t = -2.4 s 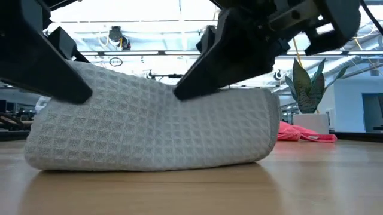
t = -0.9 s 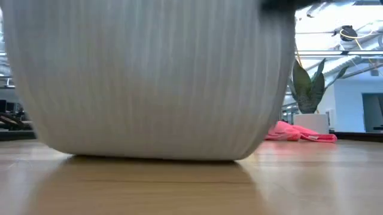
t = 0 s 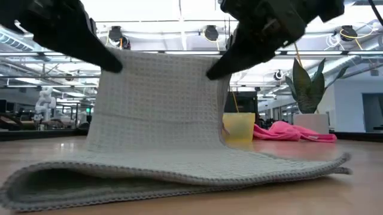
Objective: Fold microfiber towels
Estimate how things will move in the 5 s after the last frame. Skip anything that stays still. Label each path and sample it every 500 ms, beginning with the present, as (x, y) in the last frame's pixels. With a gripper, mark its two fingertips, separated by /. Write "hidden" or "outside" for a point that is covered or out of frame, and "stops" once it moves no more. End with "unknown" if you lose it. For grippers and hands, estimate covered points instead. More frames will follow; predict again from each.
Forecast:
gray waffle towel: (165, 143) (168, 149) (174, 159) (177, 165) (166, 165) (159, 165) (157, 166) (157, 166) (165, 166) (172, 170) (156, 155)
robot's left gripper: (117, 67)/(117, 67) (97, 116)/(95, 116) (76, 126)/(67, 128) (119, 57)/(107, 47) (106, 148)/(103, 149) (110, 109)/(108, 106) (89, 144)/(85, 144) (99, 126)/(96, 125) (130, 109)/(128, 107) (125, 123)/(123, 122) (122, 126)/(119, 124)
robot's right gripper: (212, 75)/(212, 75) (237, 111)/(237, 111) (247, 134)/(243, 134) (265, 77)/(238, 90) (248, 143)/(232, 142) (239, 99)/(220, 106) (216, 96)/(193, 107) (170, 161)/(159, 143) (178, 163)/(169, 155) (188, 149)/(164, 141) (169, 172)/(161, 165)

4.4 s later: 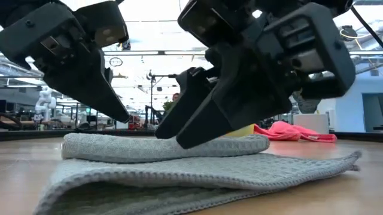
gray waffle towel: (177, 171) (153, 165) (168, 113) (174, 60) (202, 62) (205, 91) (246, 82) (237, 102) (200, 143) (202, 144) (202, 146)
robot's left gripper: (126, 120)/(124, 119) (124, 125)/(121, 124) (110, 110)/(106, 106) (103, 46)/(98, 37) (104, 47)/(99, 39) (105, 36)/(99, 25) (106, 33)/(100, 22) (106, 32)/(100, 21) (104, 31)/(97, 19) (111, 72)/(107, 66) (151, 132)/(150, 131)
robot's right gripper: (184, 138)/(164, 136) (172, 175)/(160, 166) (168, 100)/(168, 100) (178, 10)/(177, 14) (177, 91)/(176, 93) (186, 62)/(185, 65) (199, 72)/(197, 76) (192, 126)/(192, 129) (187, 115)/(184, 128) (194, 73)/(186, 82) (217, 128)/(212, 126)

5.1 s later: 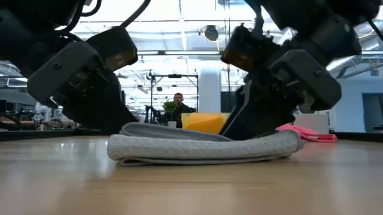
gray waffle towel: (202, 146) (199, 146) (197, 146) (196, 147) (194, 147) (194, 147) (193, 147) (196, 143) (195, 143) (192, 141) (199, 139)
robot's left gripper: (147, 142)/(146, 142) (145, 124)/(145, 122) (129, 147)/(126, 147) (144, 107)/(142, 103) (179, 95)/(180, 92) (218, 87)/(218, 88) (218, 144)/(216, 139) (228, 133)/(222, 122) (227, 133)/(227, 132) (220, 137)/(219, 138) (226, 125)/(225, 127)
robot's right gripper: (225, 143)/(221, 142) (227, 88)/(221, 95) (230, 134)/(226, 137) (213, 103)/(207, 114) (236, 130)/(229, 140) (233, 135)/(231, 137) (235, 134)/(233, 135) (233, 115)/(230, 115) (248, 78)/(236, 90) (289, 101)/(272, 116) (254, 109)/(239, 125)

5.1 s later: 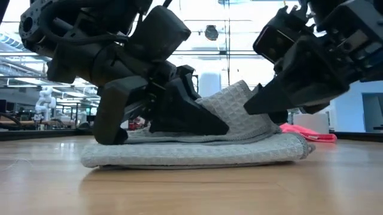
gray waffle towel: (200, 139) (200, 137) (208, 88) (212, 64) (227, 103) (229, 105) (227, 105) (230, 113) (230, 114) stops
robot's left gripper: (226, 125)/(226, 127) (227, 118)/(226, 120) (169, 82)/(167, 79) (136, 82)/(133, 80) (130, 79)/(125, 76) (130, 79)/(126, 76) (132, 77)/(128, 74) (132, 77)/(129, 73) (153, 88)/(160, 93) (158, 116)/(168, 123) (170, 119)/(180, 125)
robot's right gripper: (247, 107)/(233, 123) (238, 122)/(237, 123) (241, 38)/(241, 39) (222, 42)/(222, 42) (229, 86)/(229, 86) (230, 93)/(230, 93) (229, 69)/(229, 68) (229, 107)/(229, 107) (226, 109)/(226, 109) (225, 113)/(226, 113) (225, 107)/(227, 109)

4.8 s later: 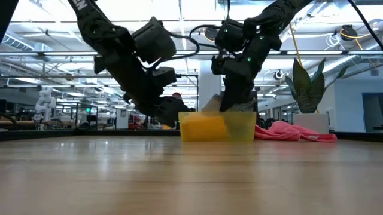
gray waffle towel: (230, 115) (234, 117) (238, 121) (244, 123) (242, 122) (242, 122) (242, 122) (246, 123) (249, 124) stops
translucent yellow bin: (217, 127) (223, 127) (225, 127) (230, 127) (232, 127) (232, 127) (232, 127) (233, 127) stops
orange towel: (205, 127) (210, 128) (213, 129) (217, 130) (219, 129) (218, 129) (218, 129) (222, 129) stops
robot's left gripper: (164, 121)/(174, 127) (174, 122)/(183, 127) (182, 121)/(191, 123) (194, 113)/(203, 113) (190, 115)/(200, 115) (192, 118)/(201, 117) (198, 102)/(207, 100) (203, 127)/(212, 127) (209, 126)/(216, 125) stops
robot's right gripper: (223, 111)/(224, 112) (234, 87)/(235, 96) (221, 100)/(222, 102) (227, 111)/(227, 112) (216, 92)/(219, 97) (219, 120)/(219, 121) (216, 97)/(220, 100) (219, 123)/(223, 123) (221, 106)/(227, 107) (232, 105)/(233, 106) (237, 120)/(237, 120)

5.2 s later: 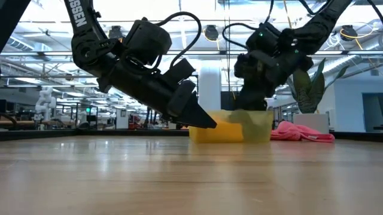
pink towel: (294, 133) (294, 133) (294, 133) (294, 133) (294, 133) (293, 133) (293, 133) (310, 129) (316, 118) (286, 121) (281, 132)
robot's left gripper: (209, 125)/(216, 125) (214, 117)/(221, 115) (215, 113)/(221, 113) (190, 74)/(194, 74) (187, 78)/(191, 78) (187, 78)/(191, 78) (187, 78)/(191, 78) (186, 75)/(191, 75) (195, 34)/(195, 34) (193, 21)/(191, 26) (206, 44)/(199, 52)
robot's right gripper: (232, 107)/(233, 109) (217, 96)/(220, 99) (221, 119)/(223, 120) (244, 86)/(248, 90) (310, 134)/(313, 136) (325, 127)/(328, 128) (320, 138)/(320, 138) (331, 104)/(331, 104) (301, 59)/(301, 59) (233, 57)/(233, 57) (256, 43)/(244, 56)

